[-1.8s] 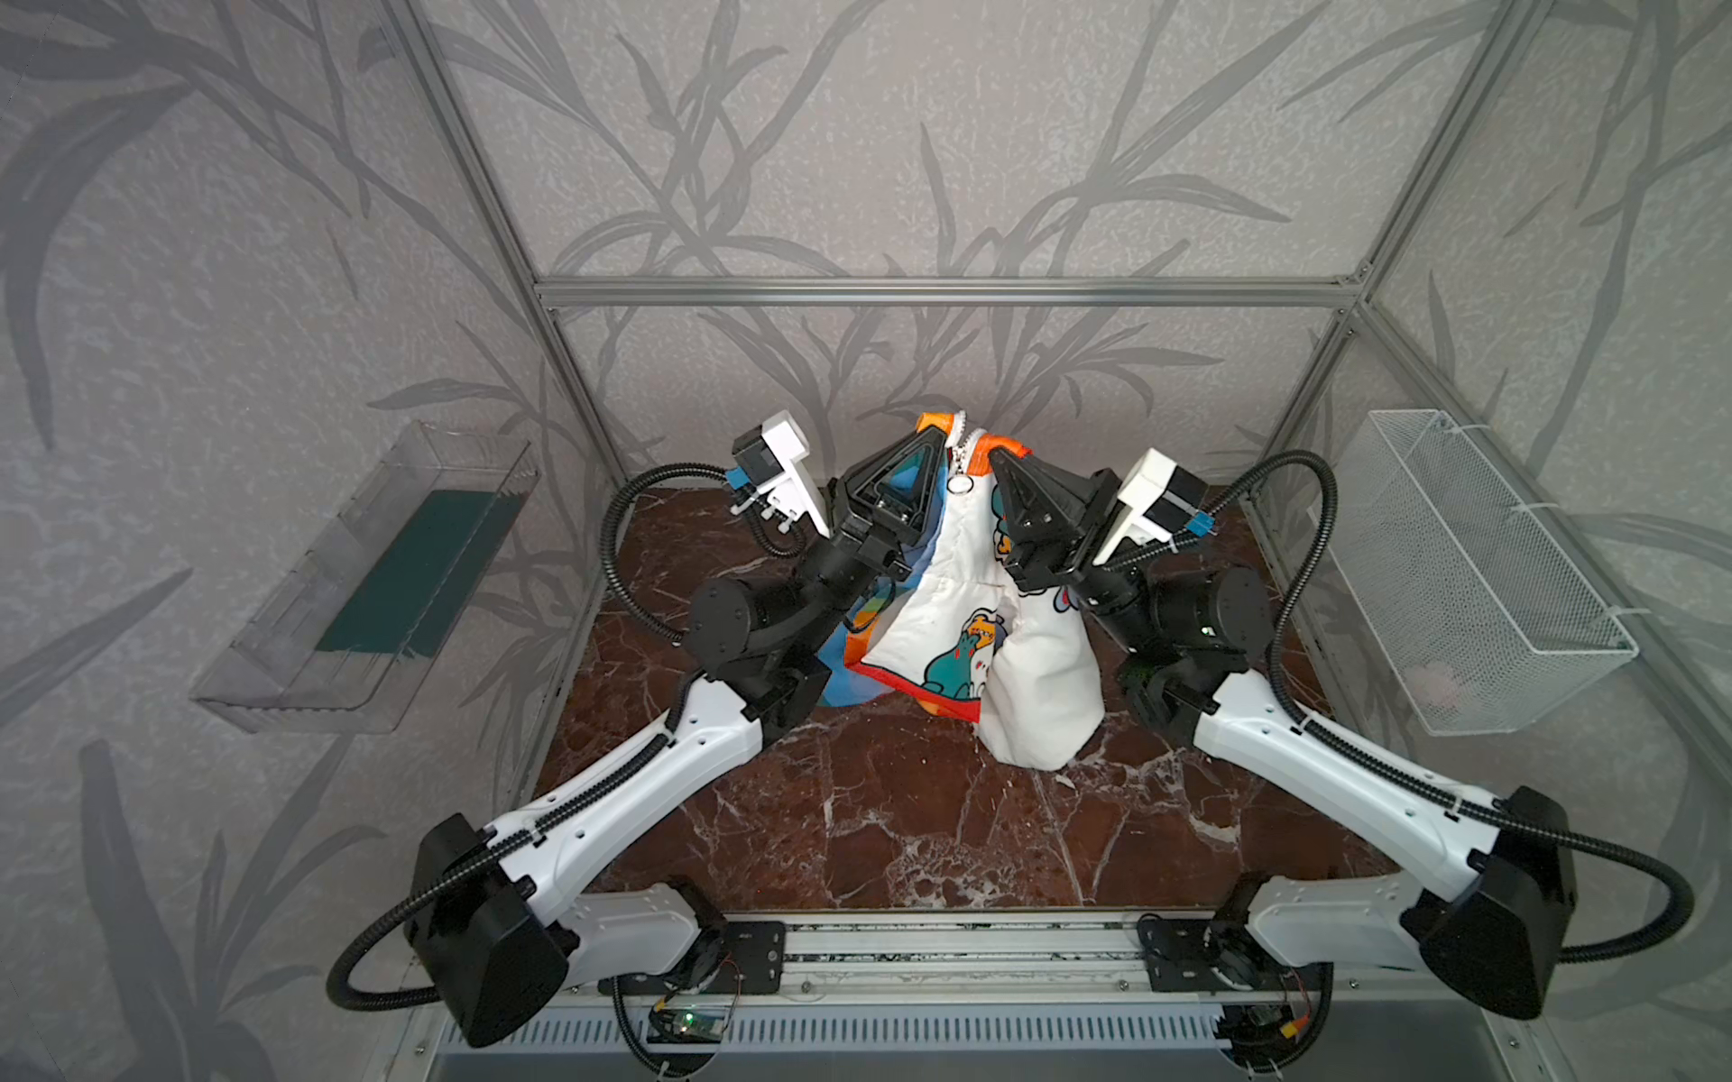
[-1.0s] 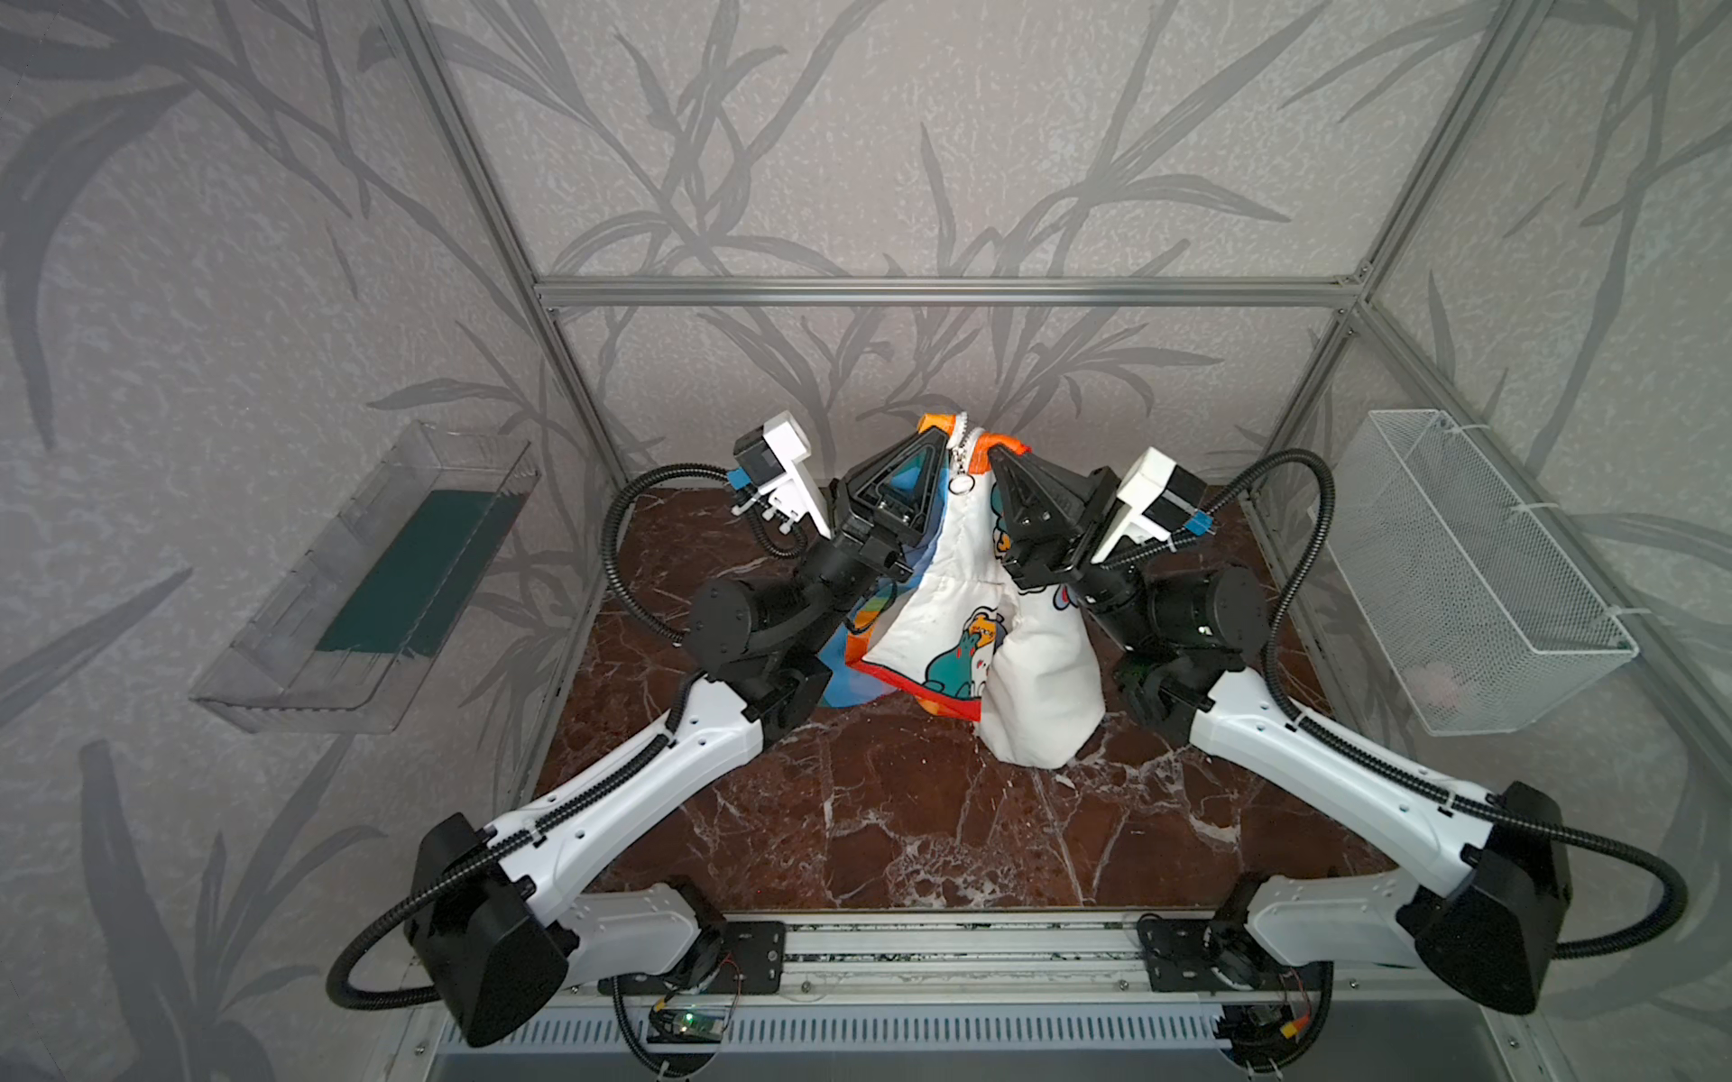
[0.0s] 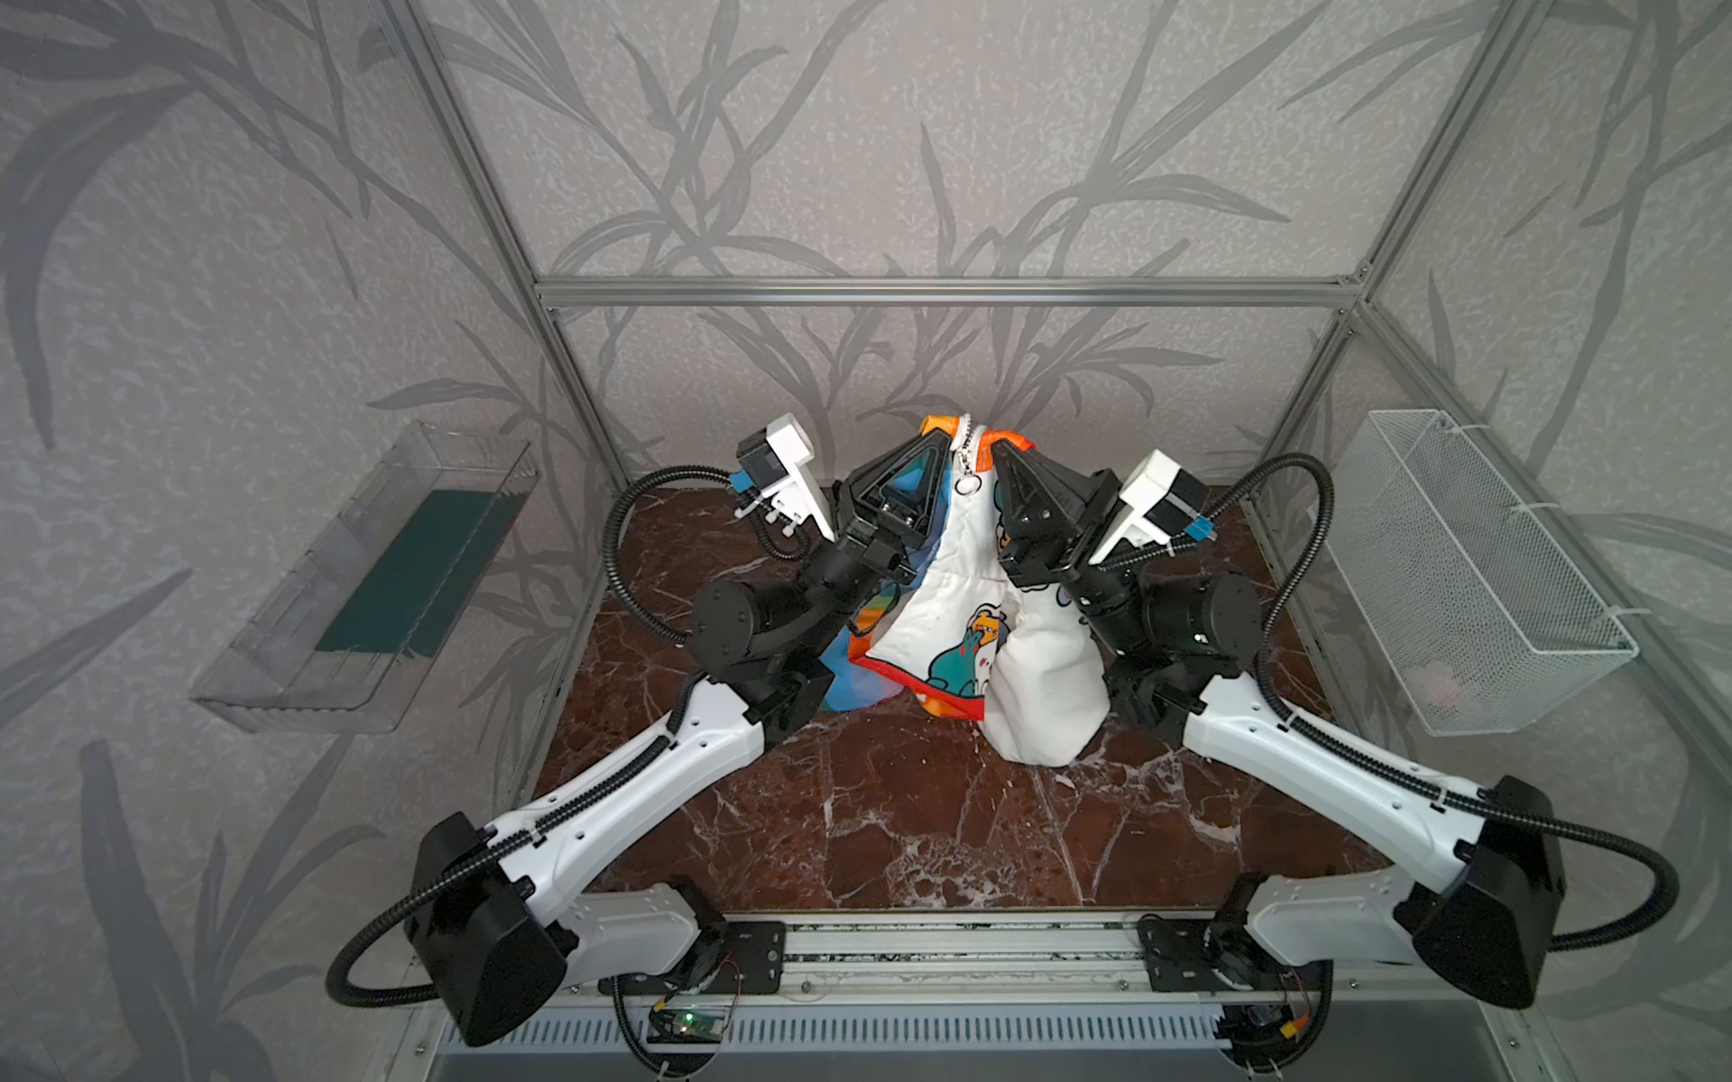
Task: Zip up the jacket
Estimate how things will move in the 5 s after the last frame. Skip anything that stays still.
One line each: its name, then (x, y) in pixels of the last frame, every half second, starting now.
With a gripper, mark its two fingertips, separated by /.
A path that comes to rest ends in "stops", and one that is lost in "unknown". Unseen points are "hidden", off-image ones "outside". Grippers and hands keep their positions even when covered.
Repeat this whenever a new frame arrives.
colorful child's jacket: (966, 603) (966, 603) (963, 585) (976, 572) (987, 551) (989, 537) (966, 544) (973, 548) stops
robot's left gripper: (942, 436)/(942, 436) (938, 428)/(938, 428) (934, 371)/(934, 371) (939, 342)/(939, 342) (971, 361)/(971, 361) (956, 343)/(956, 343) (951, 314)/(951, 314) (998, 342)/(998, 342) stops
robot's right gripper: (999, 442)/(1001, 440) (1004, 440)/(1006, 438) (1023, 419)/(1025, 416) (1012, 410)/(1016, 407) (1055, 351)/(1057, 349) (1066, 351)/(1069, 348) (1046, 365)/(1048, 362) (1050, 365)/(1052, 362) stops

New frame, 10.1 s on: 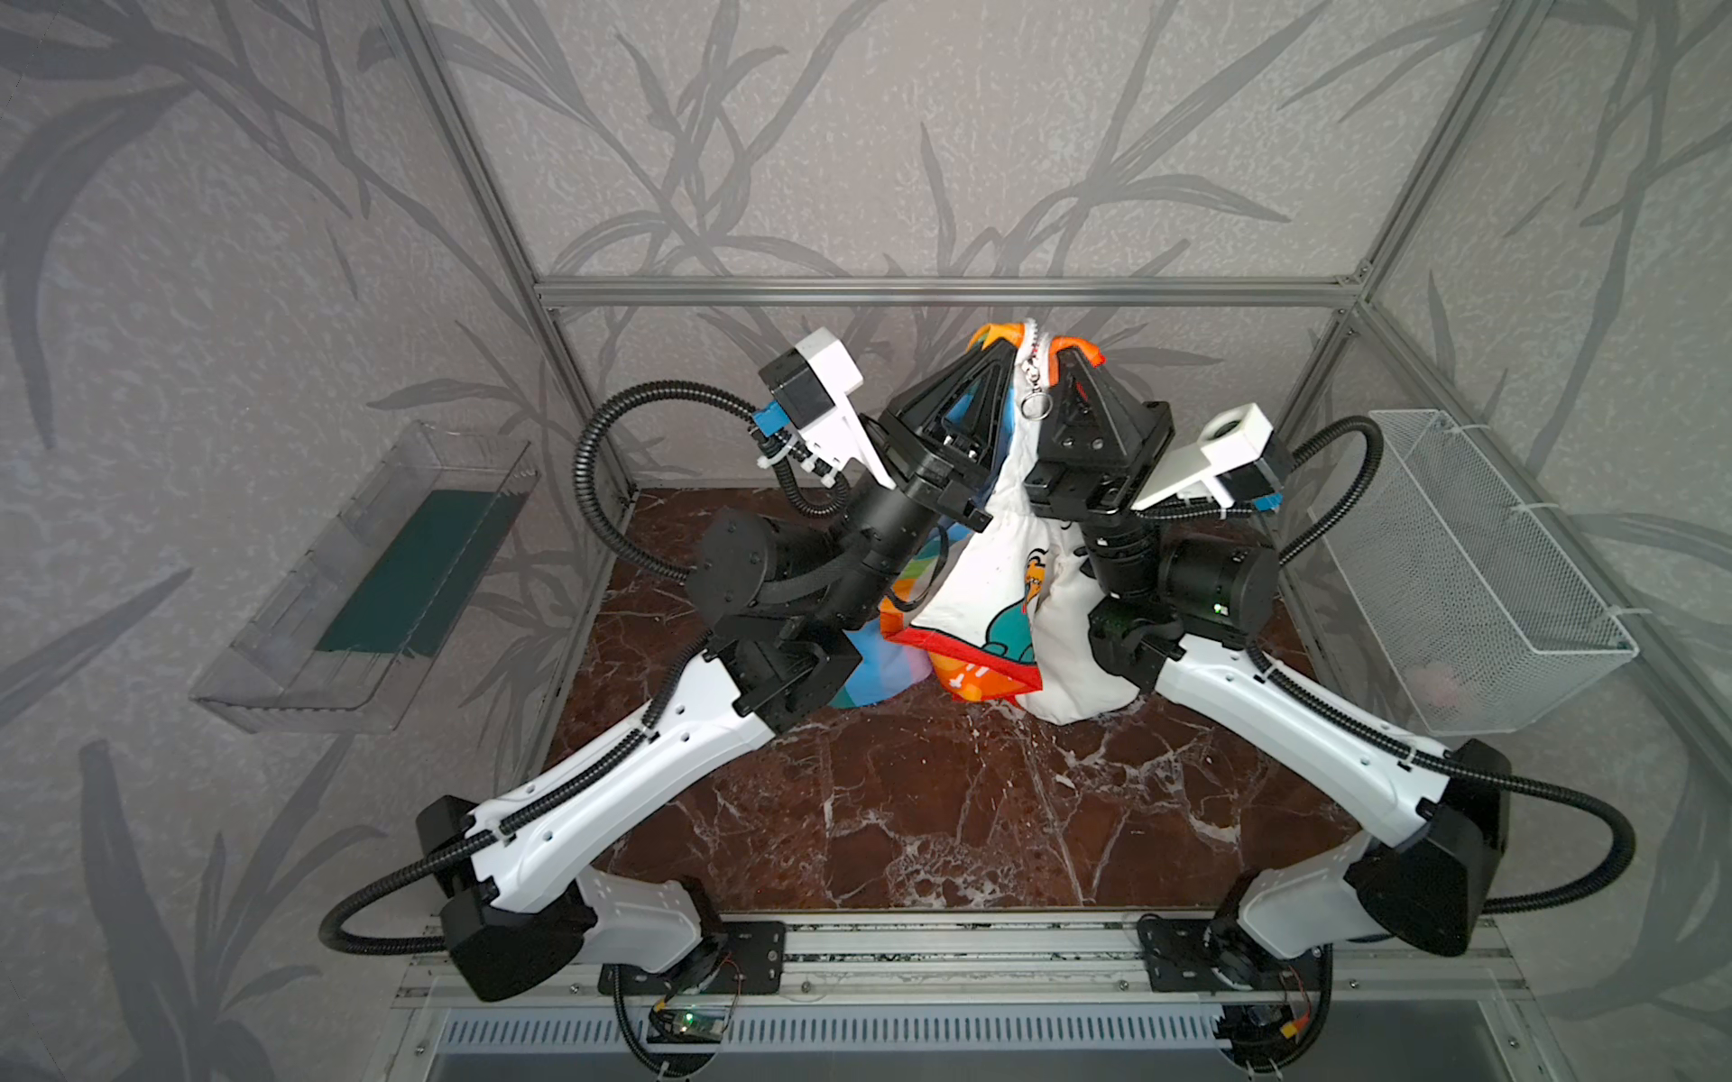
robot's left gripper: (1009, 345)/(1009, 345) (1021, 345)/(1021, 345) (1015, 335)/(1015, 335) (994, 287)/(995, 287) (995, 275)/(995, 275) (972, 278)/(972, 278) (973, 288)/(973, 288) (954, 290)/(954, 290) (960, 293)/(960, 293) (966, 298)/(966, 298) (976, 306)/(976, 306)

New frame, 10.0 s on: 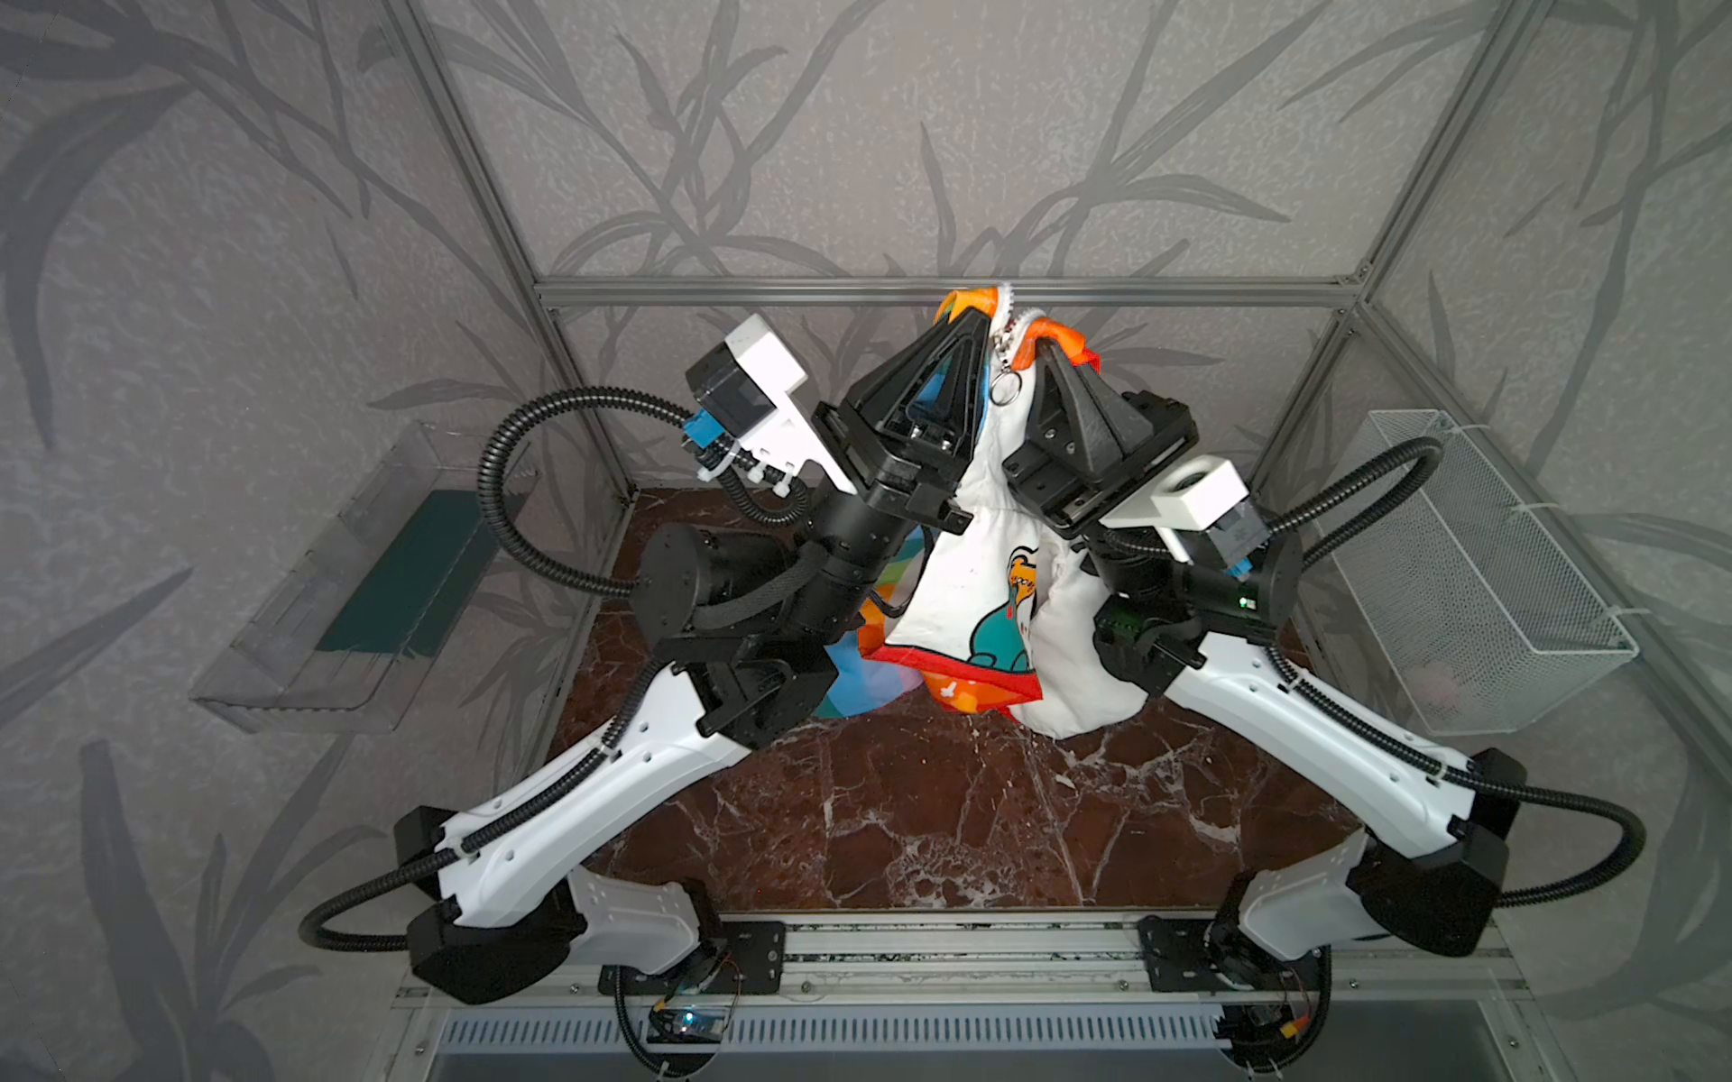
colorful child's jacket: (985, 546) (985, 546) (982, 541) (982, 540) (983, 536) (984, 536) (980, 536) (980, 536) (959, 563) (933, 592) (929, 593)
robot's left gripper: (981, 314)/(981, 314) (980, 314)/(980, 314) (979, 311)/(979, 311) (985, 312)/(985, 312) (989, 315)/(989, 315) (994, 316)/(994, 316) (994, 321)/(994, 321) (1000, 330)/(1000, 330) (961, 329)/(961, 329) (853, 387)/(853, 387) (874, 604)/(874, 604)
robot's right gripper: (1047, 339)/(1051, 336) (1046, 333)/(1050, 330) (1047, 323)/(1051, 320) (1057, 319)/(1061, 316) (1053, 314)/(1057, 311) (1057, 307)/(1061, 305) (1046, 303)/(1050, 300) (1040, 303)/(1044, 301) (1020, 342)/(1024, 341) (1010, 396)/(1012, 396) (997, 663)/(1000, 663)

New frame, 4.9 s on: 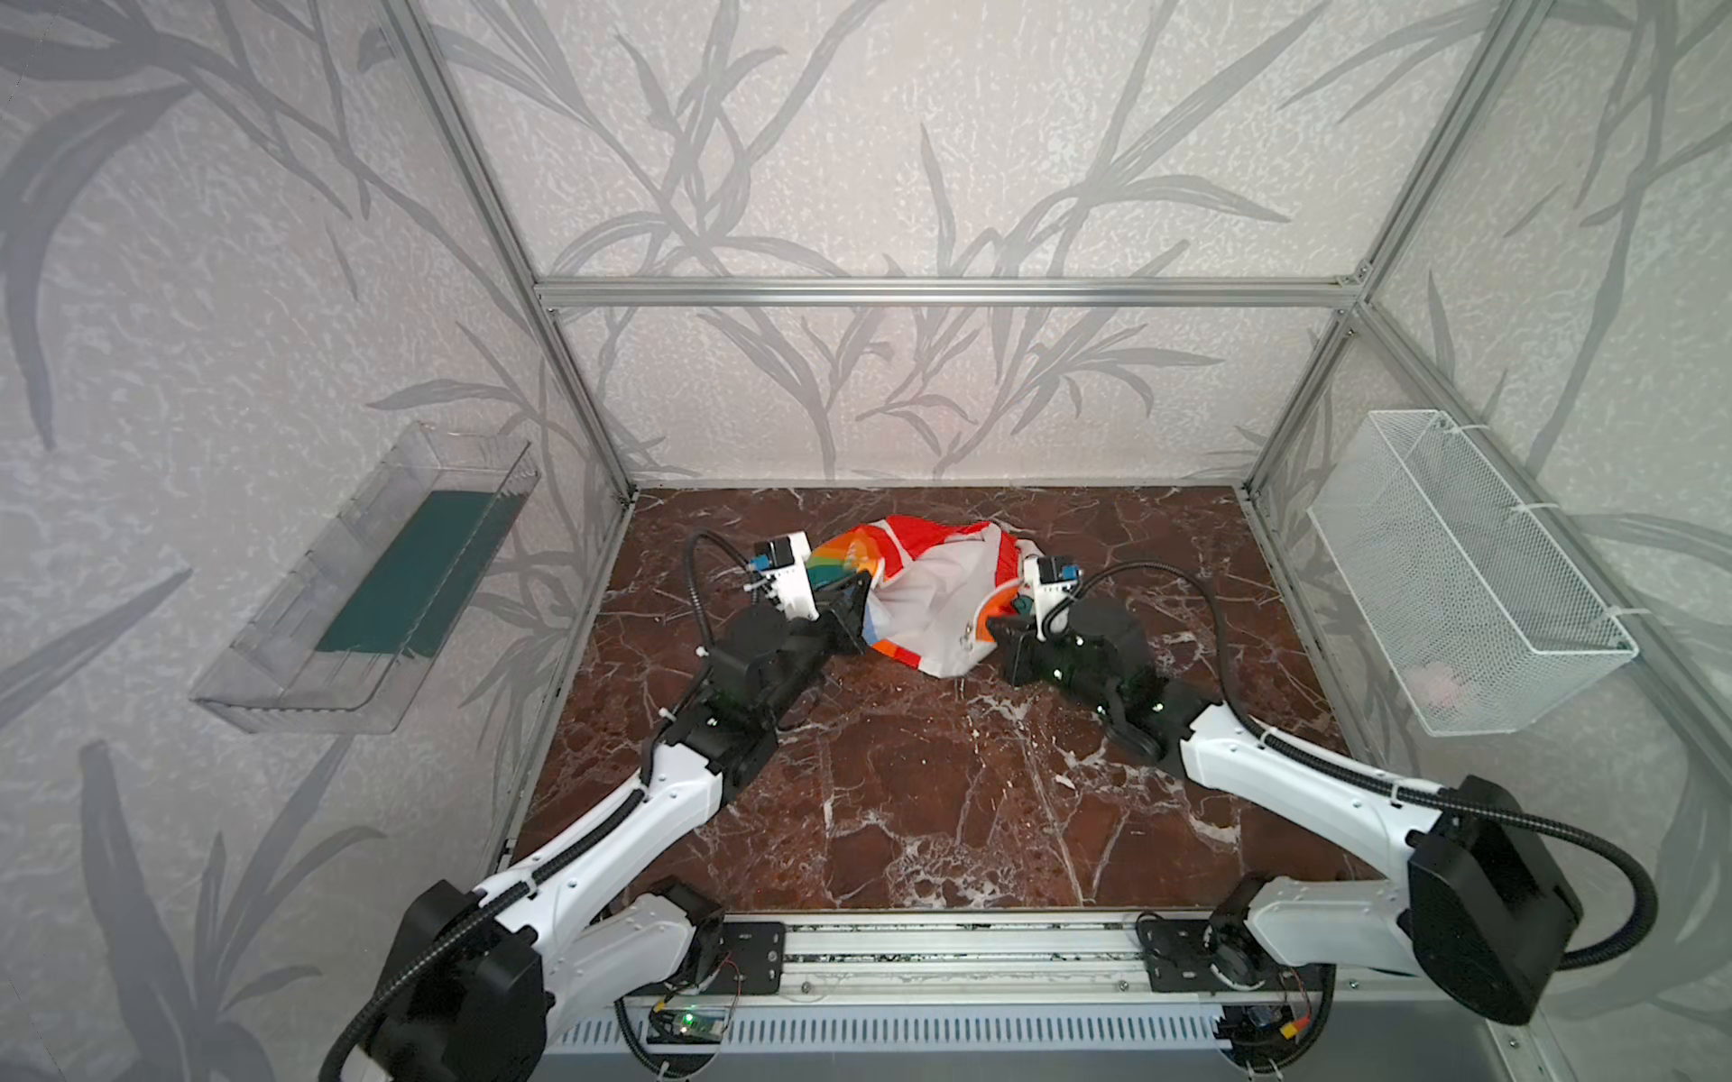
colorful child's jacket: (928, 587) (930, 609) (927, 609) (926, 609) (926, 609) (925, 608) (923, 606) (922, 605) (910, 624) (916, 664) (935, 665)
robot's left gripper: (868, 570)/(868, 570) (884, 646)/(884, 646) (881, 648)/(881, 648) (872, 648)/(872, 648) (871, 647)/(871, 647) (867, 650)/(867, 650) (866, 650)/(866, 650) (864, 648)/(864, 648) (869, 542)/(869, 542) (889, 481)/(889, 481) (890, 480)/(890, 480)
robot's right gripper: (991, 615)/(992, 615) (1021, 714)/(1055, 721) (999, 725)/(1031, 723) (994, 713)/(1019, 711) (989, 712)/(1022, 711) (985, 703)/(1012, 703) (967, 698)/(992, 698) (975, 689)/(977, 689) (966, 578)/(967, 576) (960, 527)/(962, 524) (975, 541)/(976, 537)

